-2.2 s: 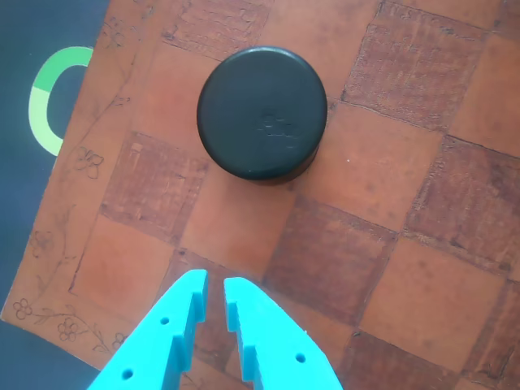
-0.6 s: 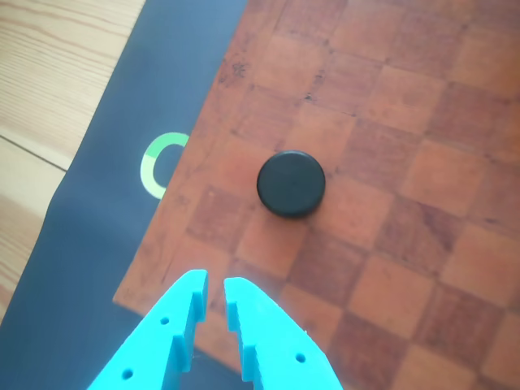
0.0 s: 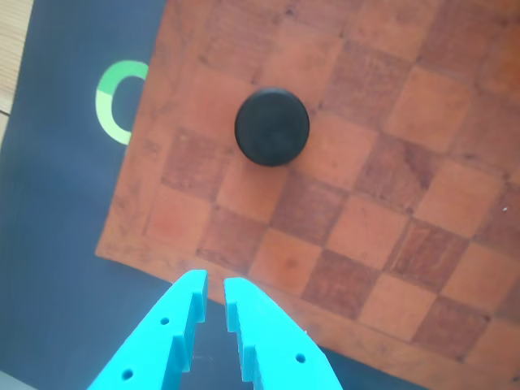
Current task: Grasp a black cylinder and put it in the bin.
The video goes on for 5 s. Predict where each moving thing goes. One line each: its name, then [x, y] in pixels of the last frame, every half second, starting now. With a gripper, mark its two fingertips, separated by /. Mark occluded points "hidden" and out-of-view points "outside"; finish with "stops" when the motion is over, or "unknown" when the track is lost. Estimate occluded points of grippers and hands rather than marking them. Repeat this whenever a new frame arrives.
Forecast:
black cylinder: [272, 127] [284, 170] [298, 218] [306, 267] [283, 283] [267, 286] [267, 286] [267, 287] [267, 287] [267, 287] [261, 260]
turquoise gripper: [200, 271]/[232, 279] [200, 271]/[333, 280] [200, 271]/[415, 281] [200, 271]/[395, 278] [199, 271]/[352, 273] [198, 271]/[334, 272] [198, 271]/[333, 272] [198, 271]/[333, 272] [198, 271]/[333, 272] [198, 271]/[333, 272] [199, 271]/[347, 273]

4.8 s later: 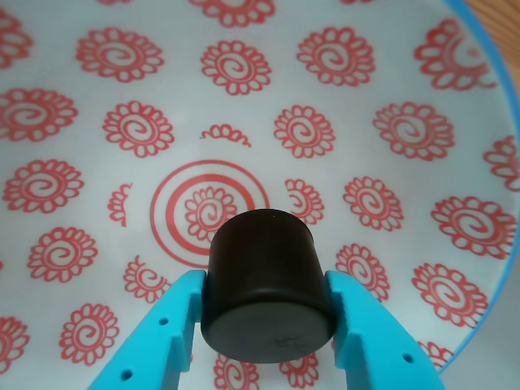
black cylinder: [267, 287] [253, 219] [253, 144] [273, 134] [389, 111] [475, 101] [518, 108] hidden hidden hidden hidden
turquoise gripper: [198, 271]/[333, 272] [200, 271]/[368, 274] [200, 271]/[235, 279] stops

